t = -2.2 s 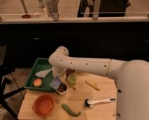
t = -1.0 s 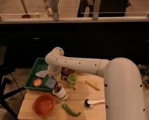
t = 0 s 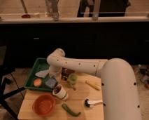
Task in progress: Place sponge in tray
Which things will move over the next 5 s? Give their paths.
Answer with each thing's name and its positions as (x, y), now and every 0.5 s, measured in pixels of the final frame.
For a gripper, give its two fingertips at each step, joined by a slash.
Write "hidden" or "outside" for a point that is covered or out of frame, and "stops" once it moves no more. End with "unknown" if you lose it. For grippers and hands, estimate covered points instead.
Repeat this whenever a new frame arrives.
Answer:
blue sponge: (51, 83) (49, 79) (47, 76) (46, 74) (46, 74) (46, 73) (46, 73) (46, 73) (47, 73) stops
robot's right gripper: (54, 80)/(53, 79) (52, 75)/(51, 75) (50, 73)/(49, 72) (48, 72)/(47, 71) (49, 70)/(48, 70) (49, 70)/(48, 69) (49, 70)/(49, 70) (49, 71)/(48, 70) (49, 72)/(48, 72) (49, 73)/(49, 72) (50, 74)/(48, 72)

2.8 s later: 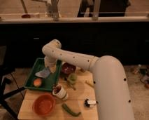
blue sponge: (46, 73) (46, 73) (47, 73) (47, 74) (47, 74) (48, 74) (48, 74) (48, 75) (49, 75) stops
robot's right gripper: (49, 70)/(48, 69) (49, 71)/(49, 70) (49, 72)/(48, 71) (49, 72)/(48, 72) (50, 73)/(49, 72) (51, 75)/(48, 72) (53, 76)/(48, 71) (54, 77)/(48, 70) (54, 77)/(49, 71) (54, 77)/(50, 71) (54, 76)/(51, 72)

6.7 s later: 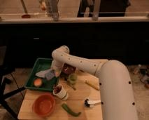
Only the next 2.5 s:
robot's right gripper: (55, 75)/(53, 73) (54, 73)/(53, 73) (52, 73)/(52, 73) (54, 76)/(49, 71) (56, 78)/(47, 67) (56, 78)/(47, 67)

